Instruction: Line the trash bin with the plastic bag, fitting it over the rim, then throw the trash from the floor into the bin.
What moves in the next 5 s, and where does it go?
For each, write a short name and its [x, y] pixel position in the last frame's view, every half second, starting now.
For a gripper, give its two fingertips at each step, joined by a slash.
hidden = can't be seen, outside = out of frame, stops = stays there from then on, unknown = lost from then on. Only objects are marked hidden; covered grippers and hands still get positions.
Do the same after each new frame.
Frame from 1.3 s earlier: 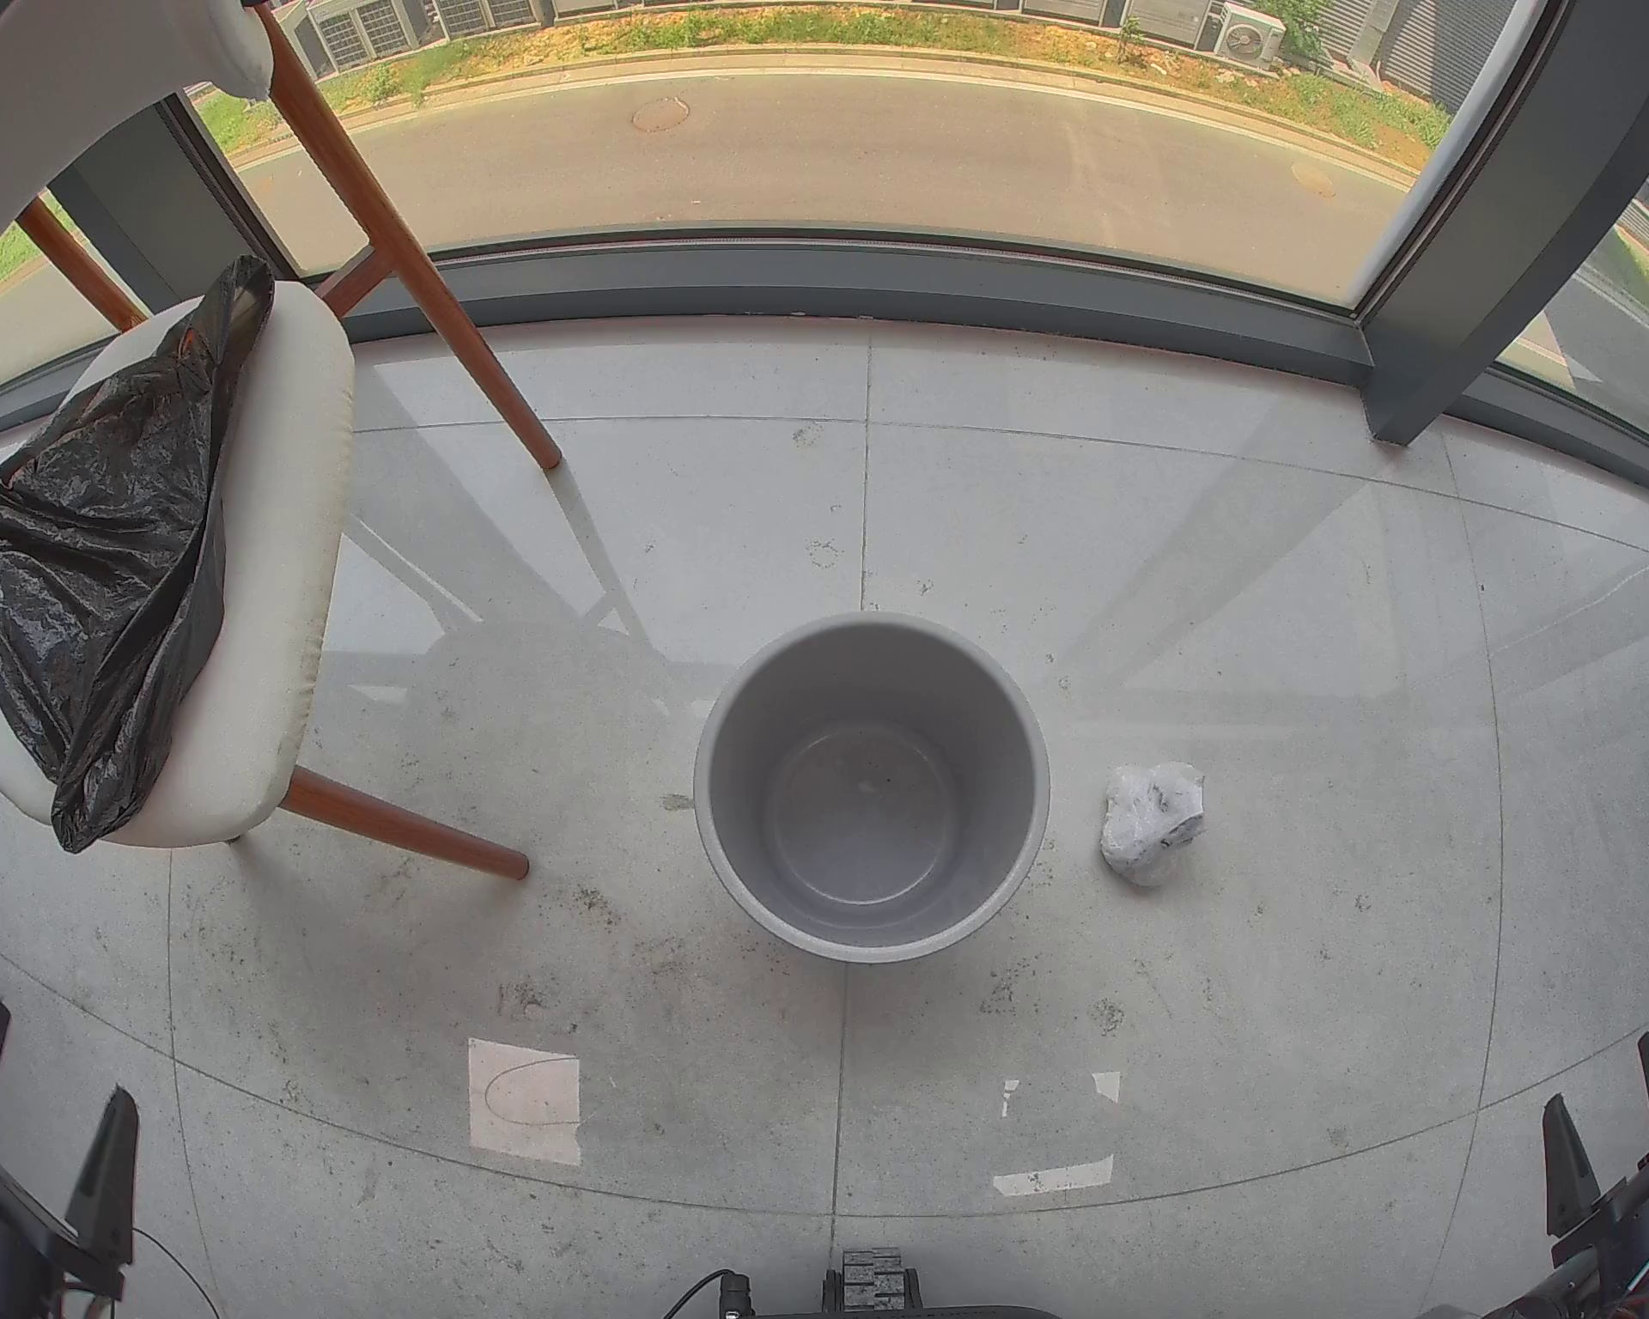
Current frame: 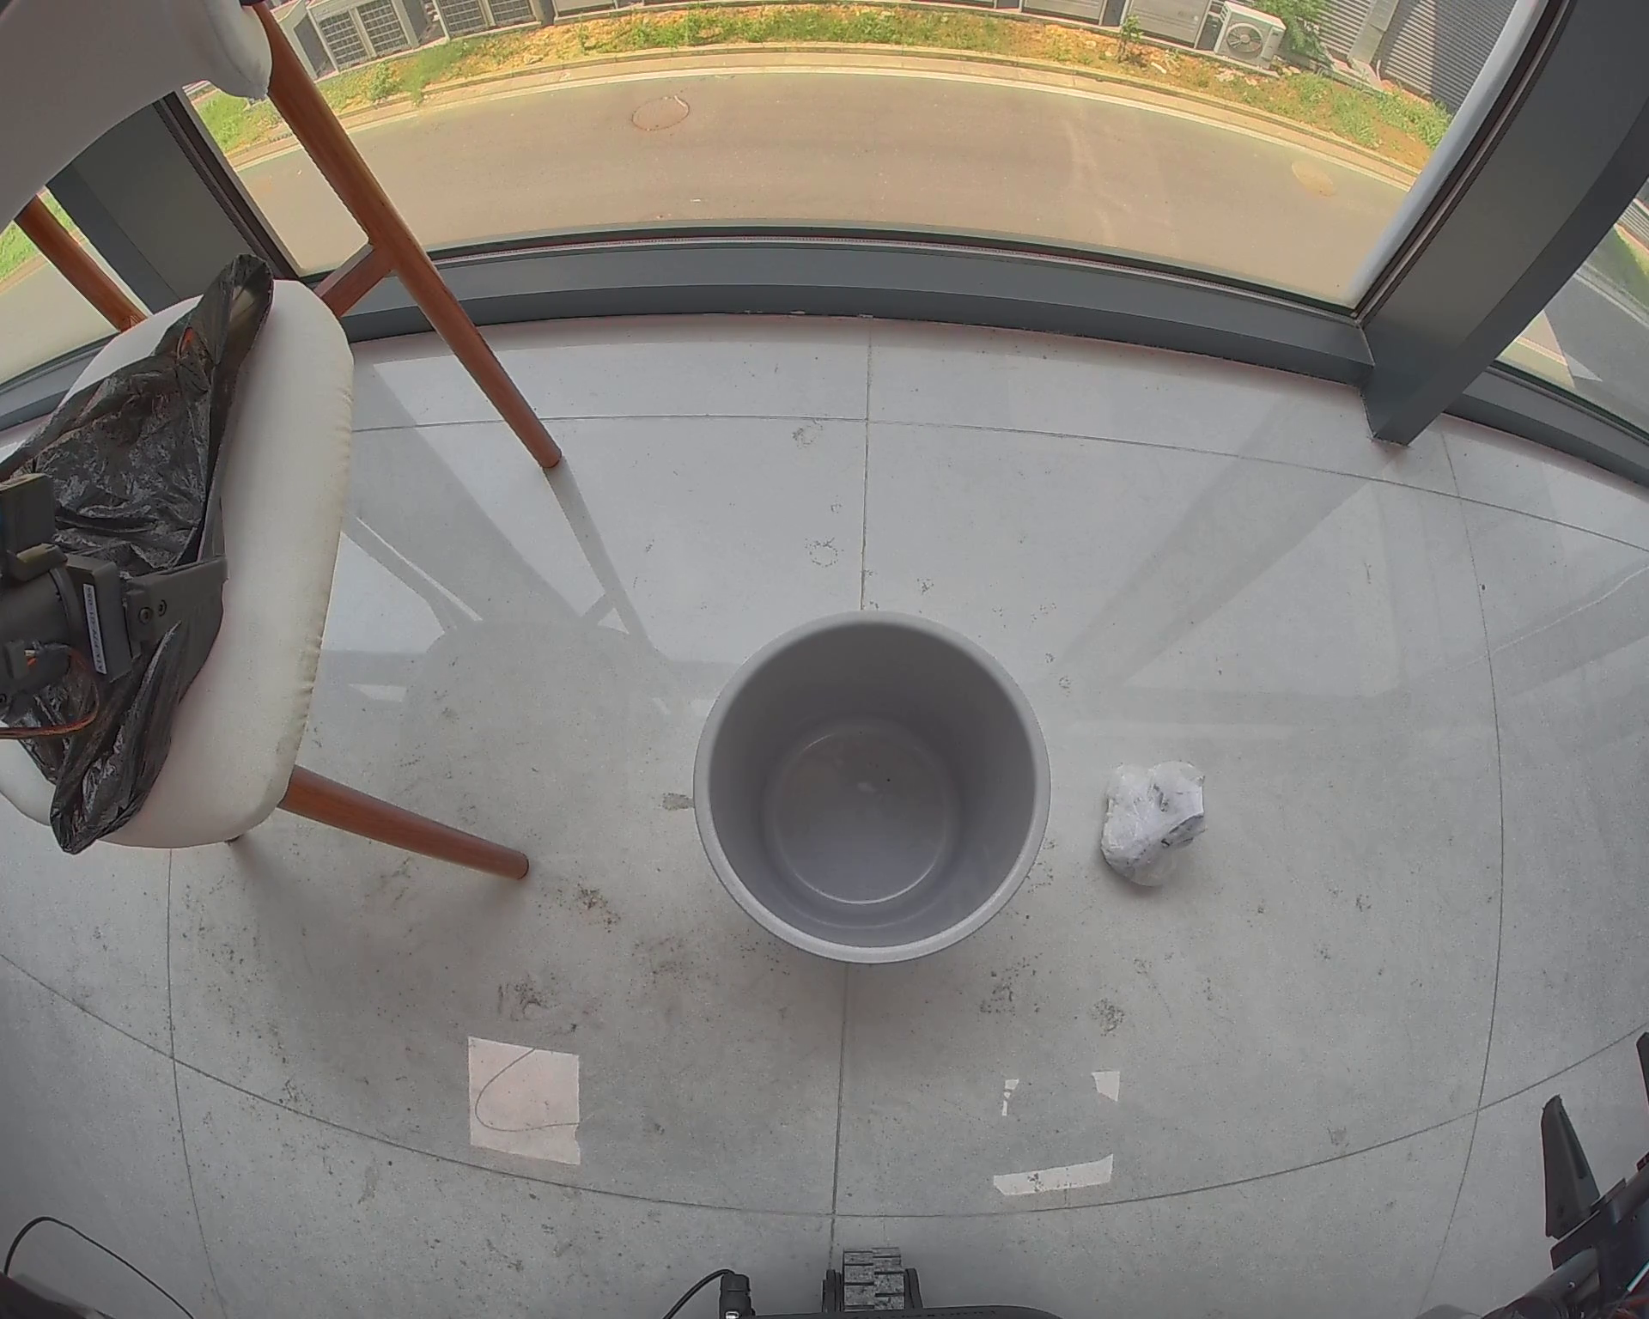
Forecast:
black plastic bag: [121, 546] [137, 553] [154, 560] [170, 567] [305, 647] [545, 720] [716, 763] [864, 798] [955, 834] [942, 822] [901, 771]
robot's left gripper: [127, 555]/[218, 567] [162, 568]/[261, 585] [216, 592]/[225, 596] [246, 541]/[250, 540] [395, 542]/[395, 543] [691, 643]/[693, 648] [930, 689]/[934, 692] [1043, 662]/[1047, 663] [1086, 757]/[1091, 757] [1028, 684]/[1031, 685] [899, 686]/[904, 685]

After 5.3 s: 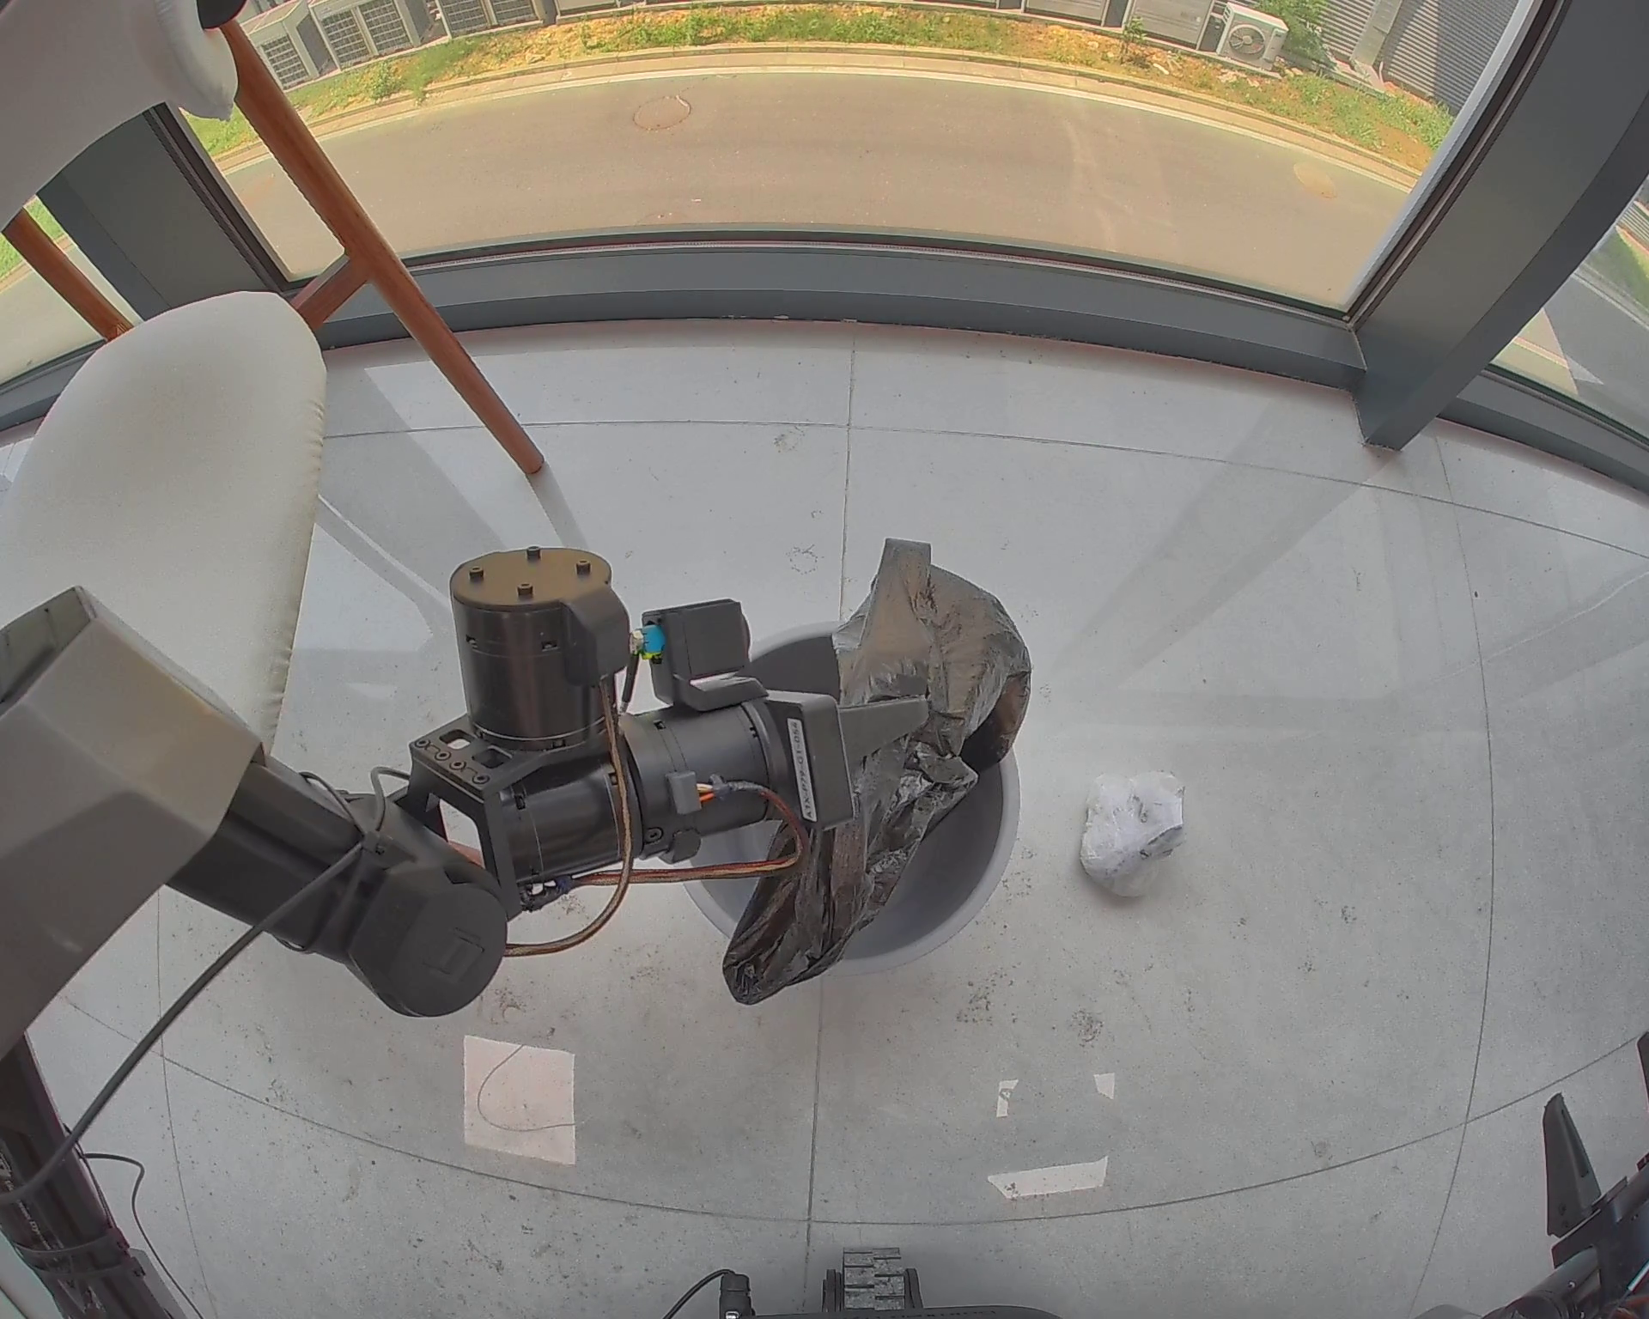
black plastic bag: [876, 768] [858, 770] [841, 772] [850, 830] [840, 864] [837, 869] [839, 863] [844, 855] [850, 845] [843, 845] [830, 845]
robot's left gripper: [911, 709]/[918, 709] [848, 806]/[855, 812] [842, 824]/[847, 834] [827, 931]/[825, 942] [799, 982]/[795, 992] [789, 983]/[785, 992] [797, 961]/[792, 970] [790, 950]/[787, 959] [785, 915]/[783, 925] [776, 899]/[774, 909] [775, 903]/[775, 914]
robot's right gripper: [1555, 1099]/[1641, 1043] [1554, 1100]/[1640, 1044] [1607, 992]/outside [1407, 793]/[1464, 810] [1035, 801]/[1173, 826] [956, 777]/[1105, 800] [924, 802]/[1065, 809] [947, 843]/[1090, 844] [982, 852]/[1125, 850] [964, 883]/[1107, 875] [1024, 869]/[1036, 868]

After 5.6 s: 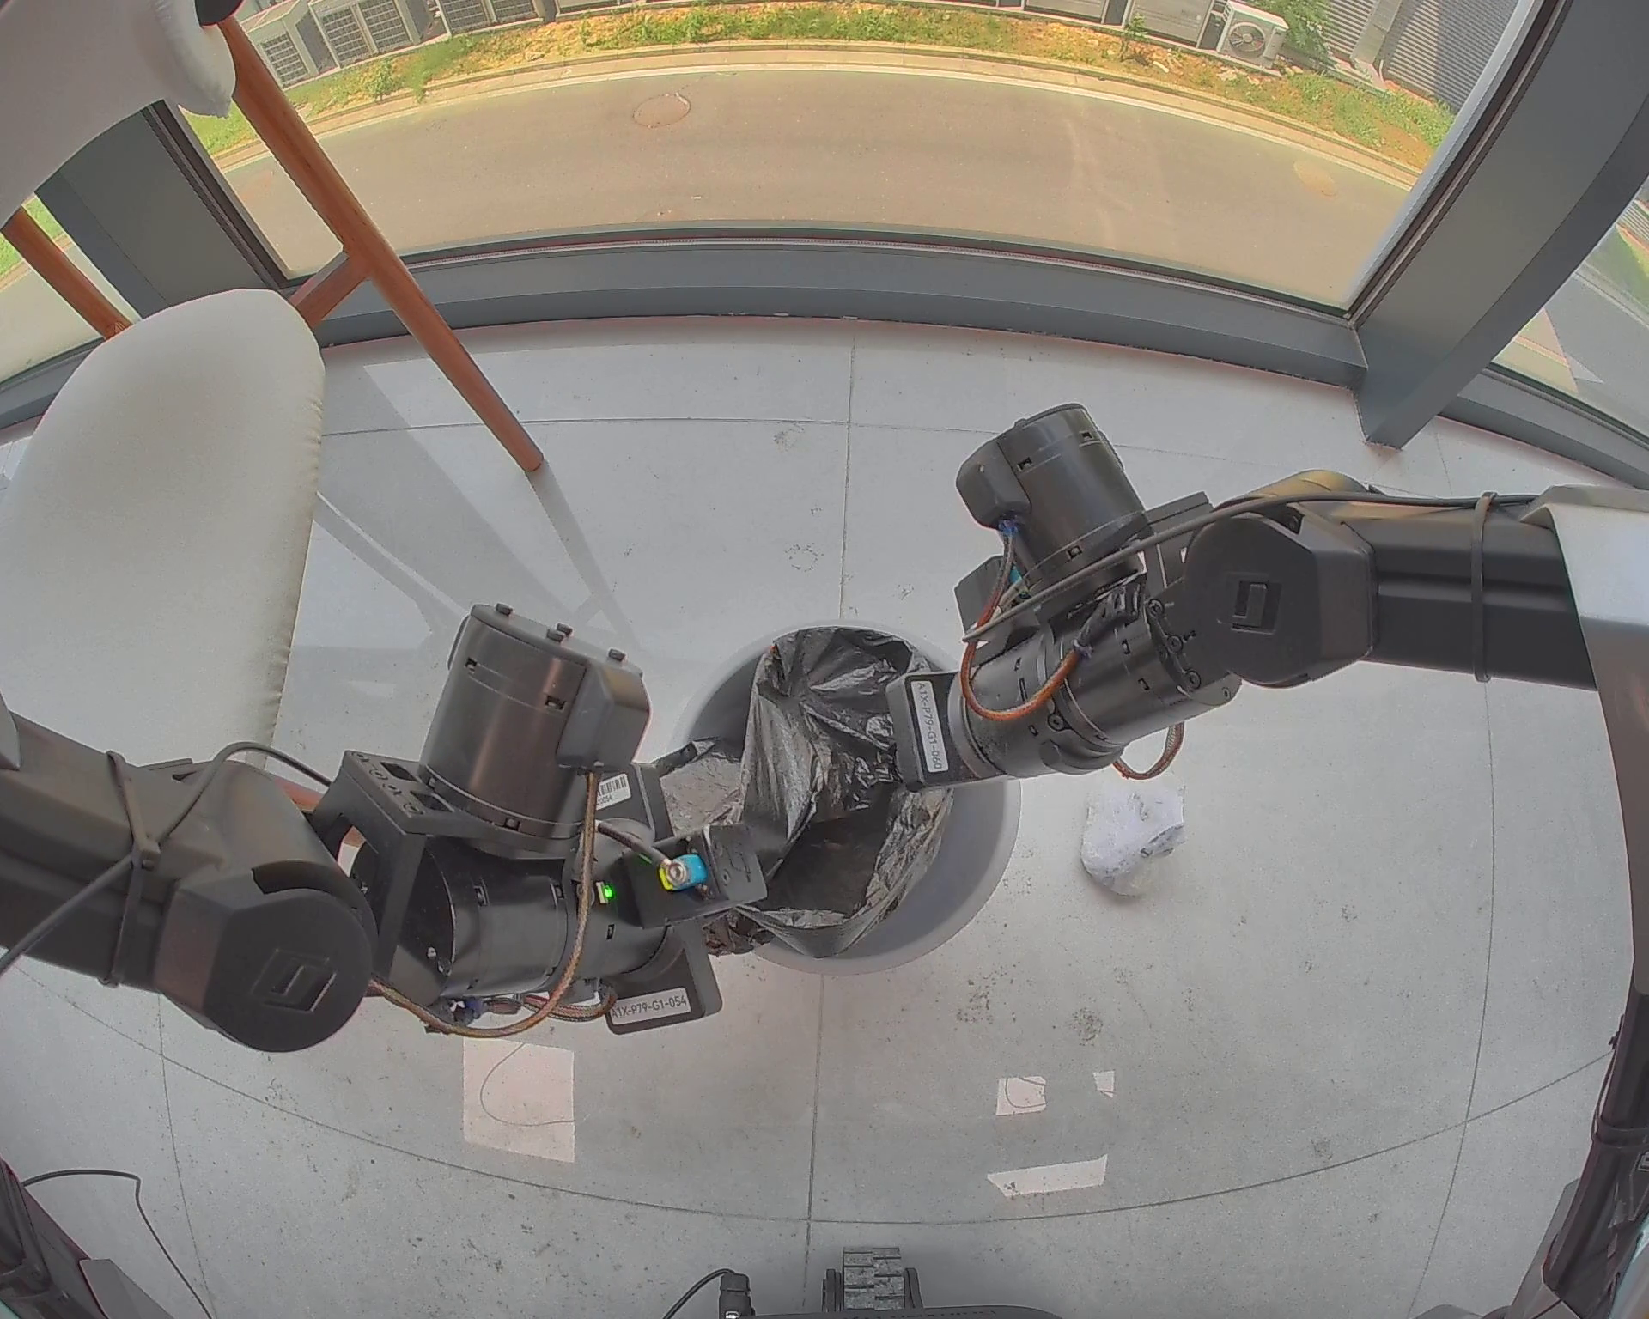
black plastic bag: [794, 799] [829, 763] [910, 780] [948, 806] [953, 816] [954, 807] [929, 778] [877, 760] [851, 756] [846, 772] [838, 808]
robot's left gripper: [729, 888]/[732, 898] [767, 894]/[773, 902] [927, 805]/[935, 810] [890, 849]/[1029, 927] [870, 800]/[1025, 858] [892, 834]/[907, 839] [759, 718]/[766, 719] [638, 678]/[645, 679] [621, 691]/[628, 691] [629, 711]/[635, 711] [614, 857]/[622, 859]
robot's right gripper: [907, 768]/[913, 768] [909, 678]/[914, 678] [1022, 652]/[1027, 652] [1061, 678]/[1065, 678] [1071, 697]/[1075, 697] [1077, 688]/[1081, 687] [1074, 623]/[1078, 622] [1036, 605]/[1047, 603] [1038, 614]/[1123, 603] [1158, 646]/[1236, 635] [1204, 656]/[1277, 642]

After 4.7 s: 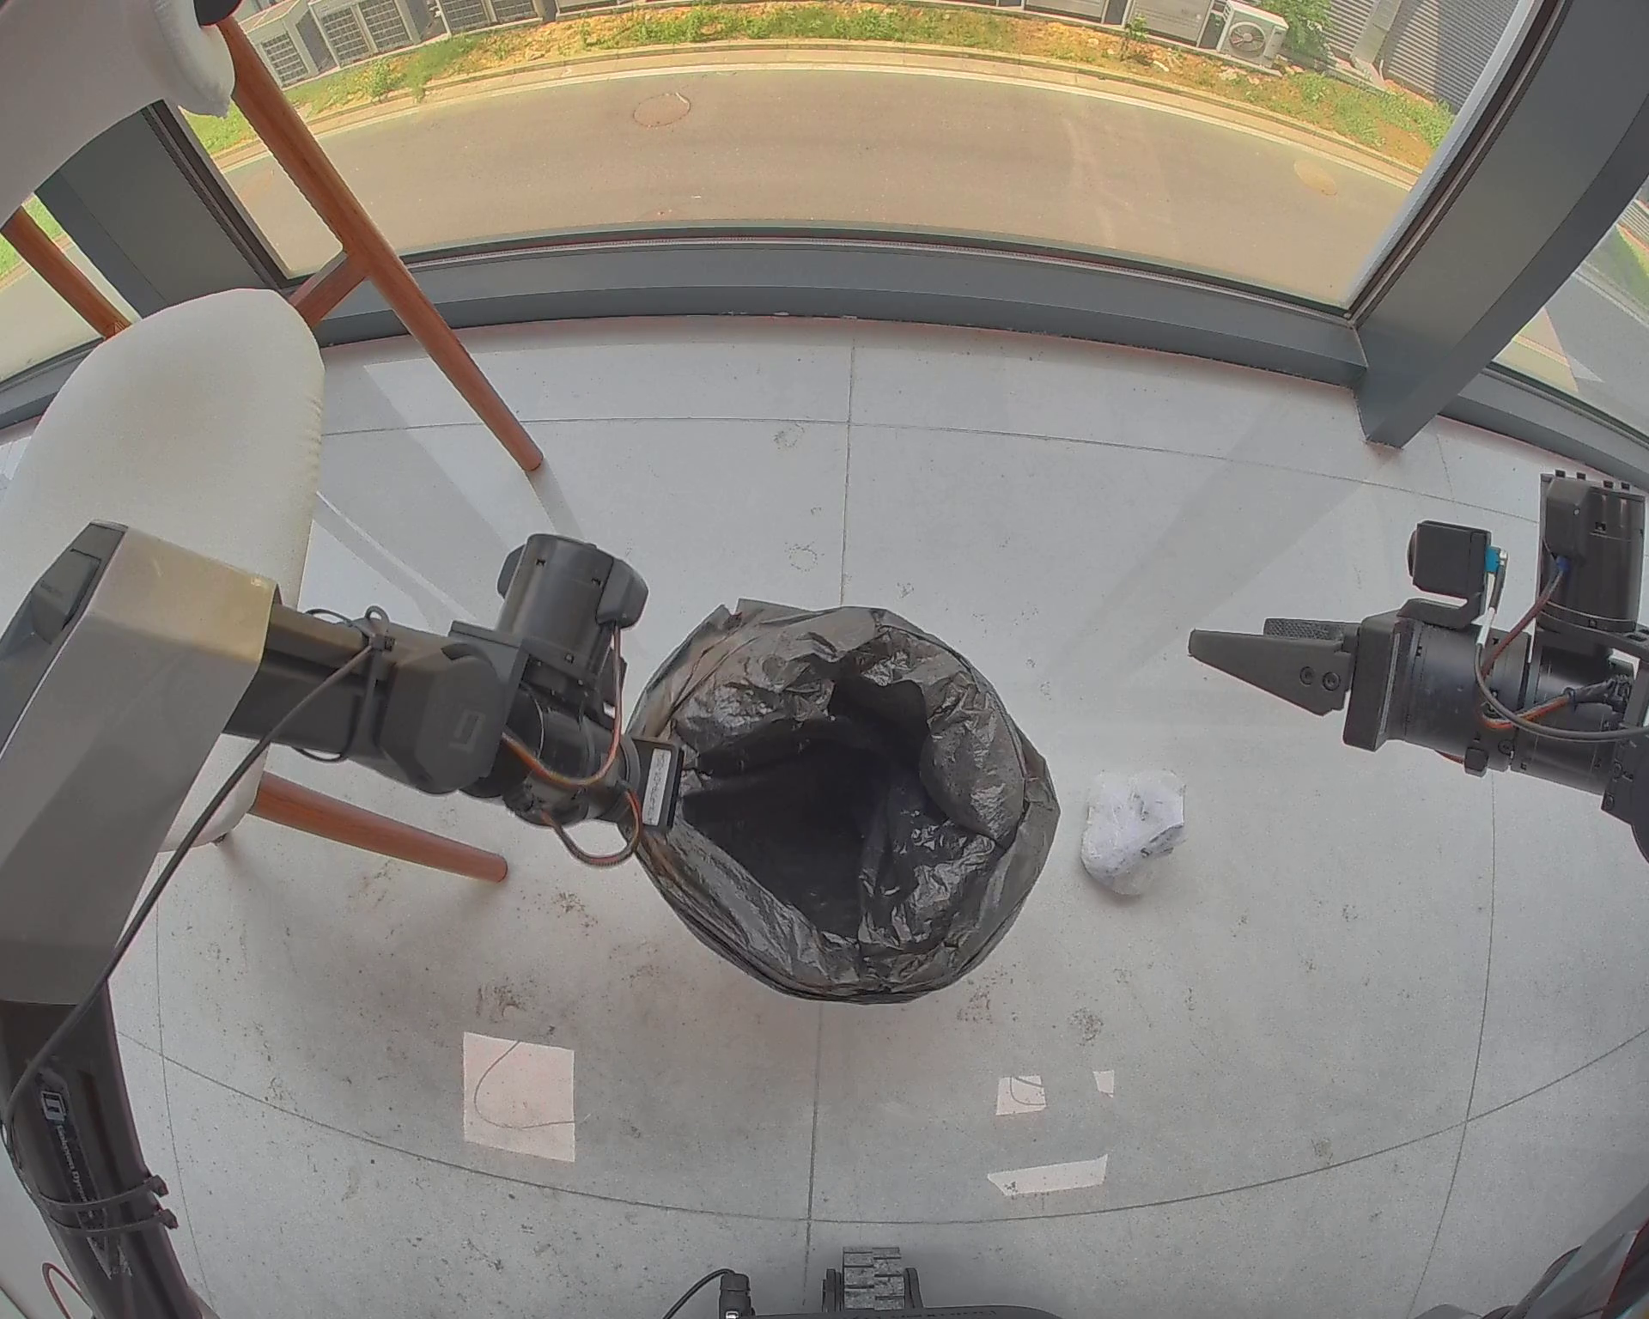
black plastic bag: [848, 799] [837, 811] [844, 811] [845, 811] [845, 791] [856, 690] [938, 667] [976, 651] [901, 663] [873, 725] [879, 837]
crumpled white trash: [1131, 832] [1131, 832] [1131, 832] [1131, 831] [1131, 816] [1136, 737] [1192, 722] [1217, 712] [1166, 718] [1148, 764] [1157, 849]
robot's left gripper: [631, 797]/[637, 798] [556, 836]/[652, 870] [636, 880]/[784, 947] [552, 744]/[711, 779] [493, 706]/[648, 711] [462, 709]/[613, 718] [436, 674]/[586, 686] [466, 657]/[607, 670] [457, 652]/[600, 665] [414, 632]/[564, 643] [417, 636]/[566, 649]
robot's right gripper: [1192, 649]/[1266, 636] [1208, 695]/[1281, 677] [1250, 705]/[1328, 727] [1357, 813]/[1431, 820] [1280, 735]/[1355, 745] [1233, 729]/[1310, 739] [1237, 716]/[1318, 719] [1239, 746]/[1319, 748] [1245, 752]/[1324, 754] [1202, 803]/[1283, 796] [1189, 833]/[1269, 826]

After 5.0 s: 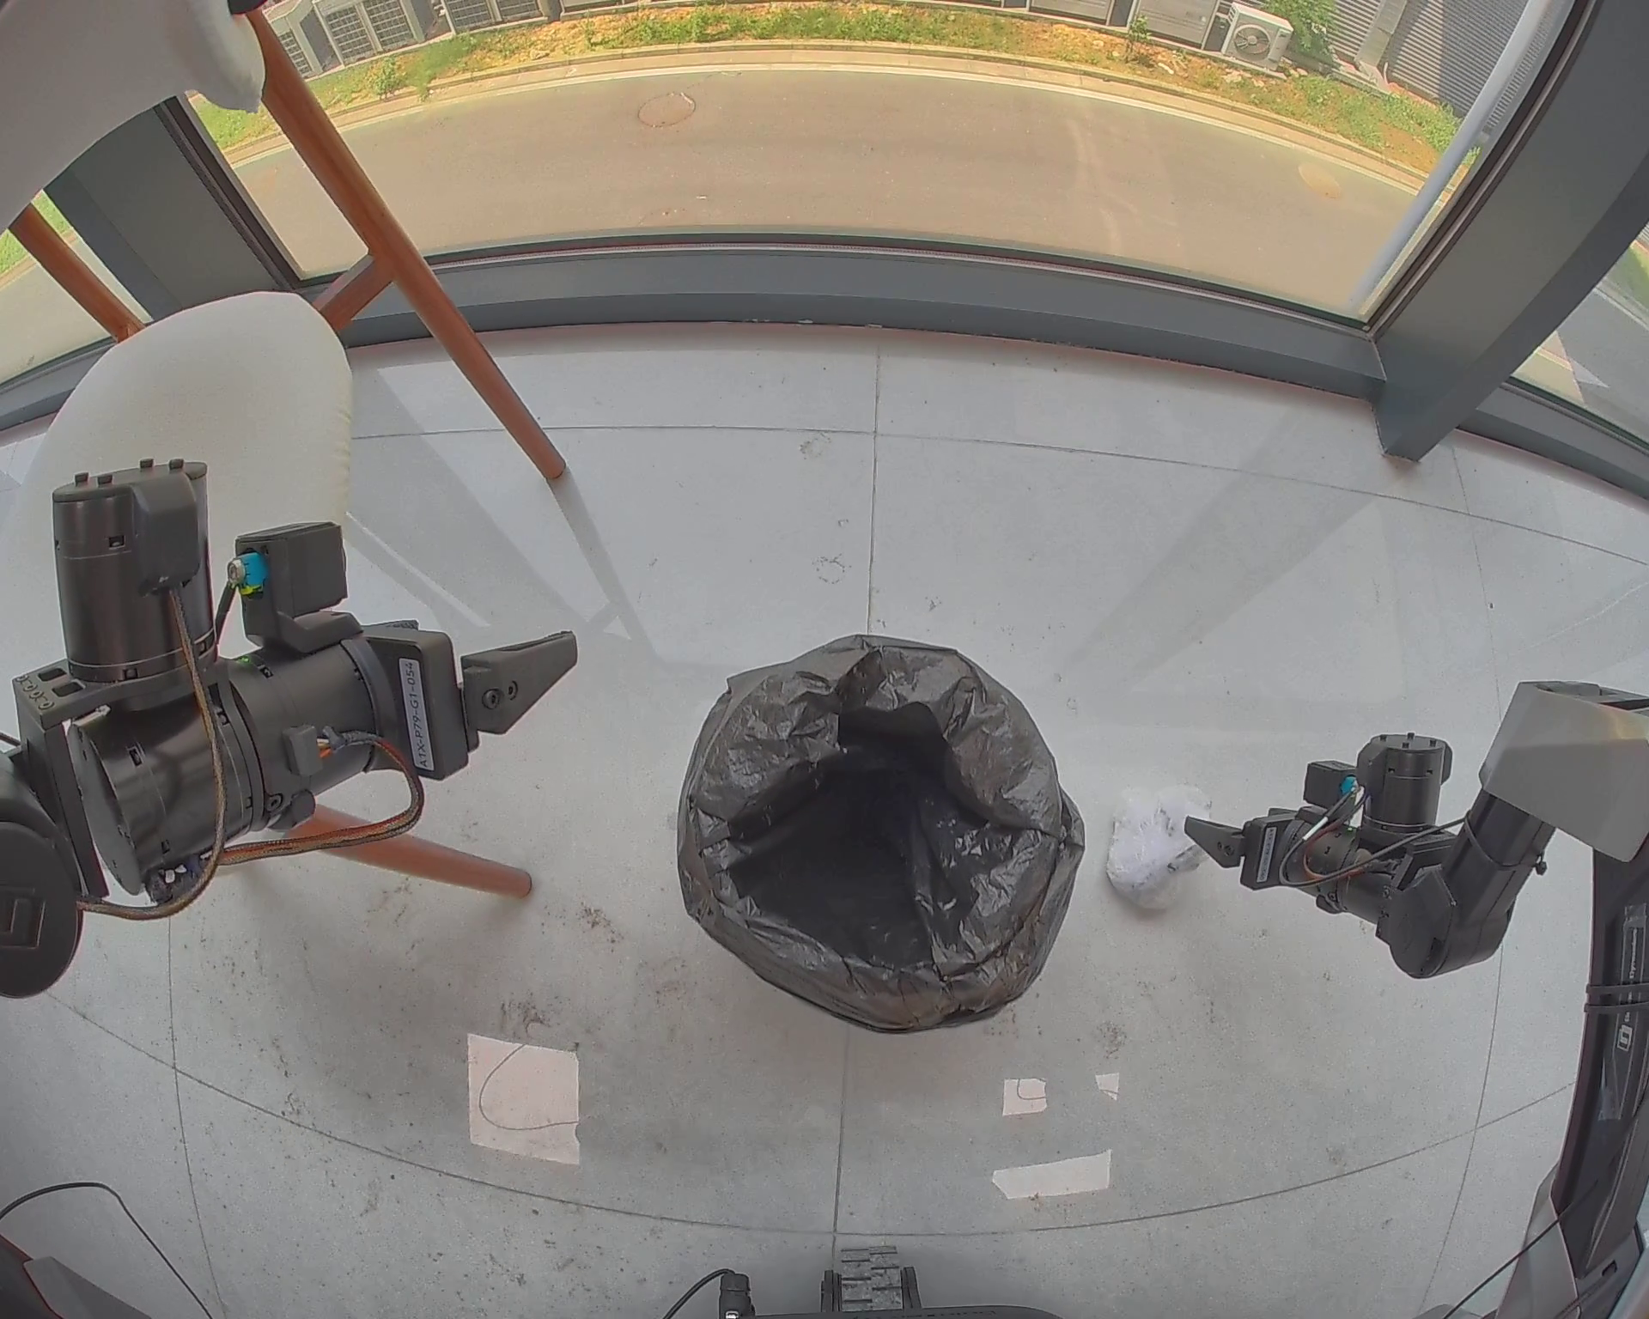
black plastic bag: [879, 832] [881, 909] [881, 915] [881, 918] [881, 923] stops
crumpled white trash: [1157, 845] [1157, 902] [1162, 915] [1217, 874] [1218, 850] [1084, 836] [957, 858] [858, 930] stops
robot's left gripper: [417, 636]/[566, 649] [409, 637]/[559, 649] [408, 643]/[558, 655] [401, 659]/[551, 673] [390, 666]/[540, 684] [383, 663]/[533, 680] [375, 658]/[525, 675] [232, 674]/[366, 679] outside/[85, 881] [99, 1111]/[214, 1166] [27, 1102]/[119, 1102]
robot's right gripper: [1190, 828]/[1271, 822] [1158, 861]/[1237, 852] [1185, 877]/[1190, 876] [1232, 843]/[1236, 843] [1275, 786]/[1280, 787] [1097, 781]/[1104, 781] [975, 768]/[1038, 766] [1201, 590]/[1300, 630] [1575, 758]/[1632, 760] [1521, 1112]/[1612, 1044] [1548, 1104]/[1637, 1043]

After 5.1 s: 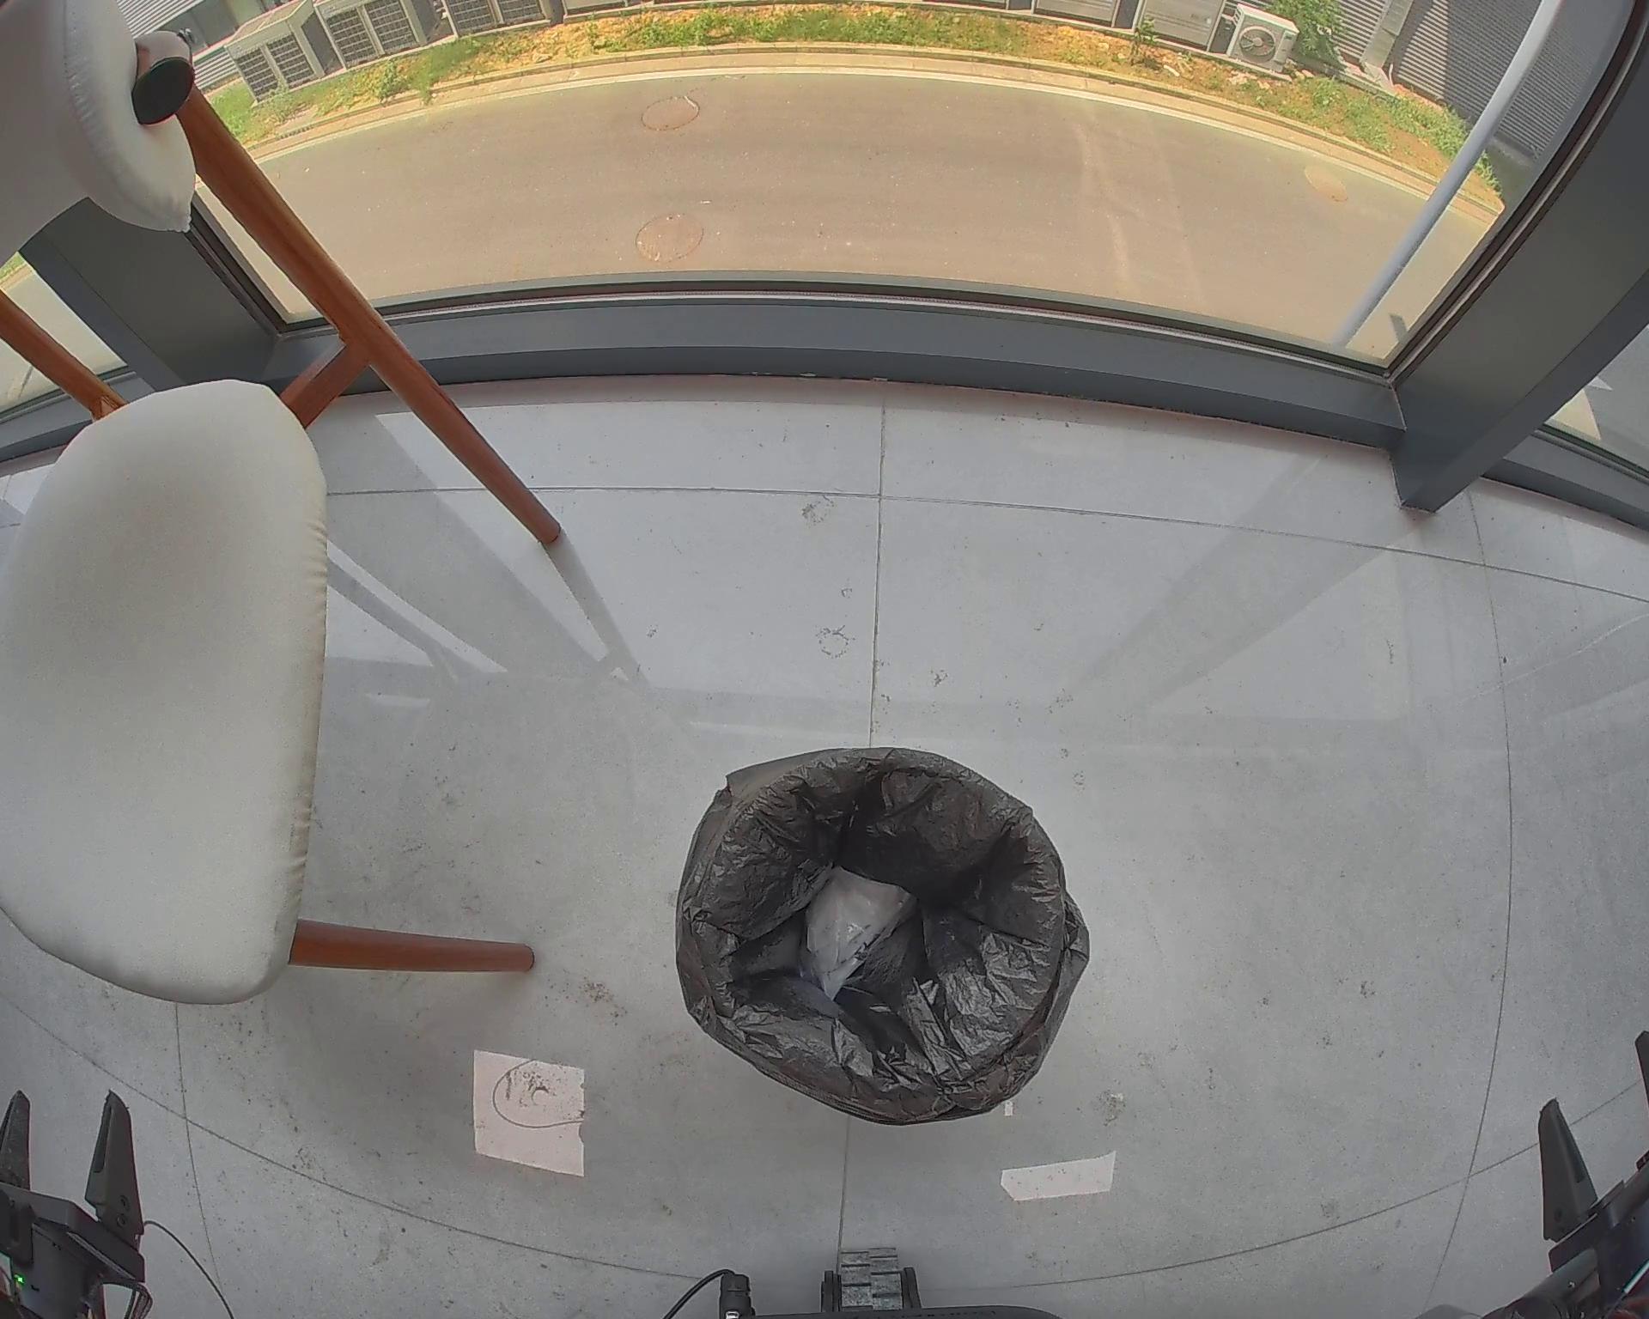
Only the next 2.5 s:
black plastic bag: [881, 933] [881, 935] [881, 936] [884, 925] [899, 860] [977, 828]
crumpled white trash: [858, 933] [858, 933] [858, 933] [861, 923] [873, 862] [940, 833]
robot's left gripper: [30, 1101]/[121, 1103] [22, 1110]/[109, 1098] [36, 1107]/[129, 1109] [120, 1119]/[242, 1193] stops

